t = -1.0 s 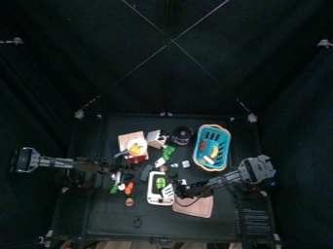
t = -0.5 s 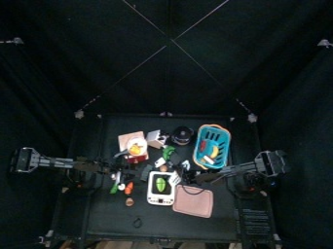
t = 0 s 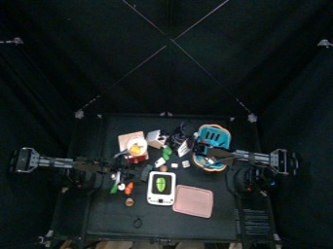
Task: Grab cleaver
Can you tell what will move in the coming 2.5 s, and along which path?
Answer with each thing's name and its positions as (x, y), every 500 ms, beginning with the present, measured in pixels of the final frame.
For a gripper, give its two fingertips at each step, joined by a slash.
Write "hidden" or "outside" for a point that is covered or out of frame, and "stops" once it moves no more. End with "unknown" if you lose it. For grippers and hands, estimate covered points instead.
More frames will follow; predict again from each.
white slotted spatula: (188, 144) (178, 140) (173, 140) stops
robot's right gripper: (169, 143)/(177, 135) (161, 144)/(167, 134) (159, 143)/(165, 133) (158, 143)/(164, 134) (159, 143)/(163, 135) (160, 140)/(162, 137)

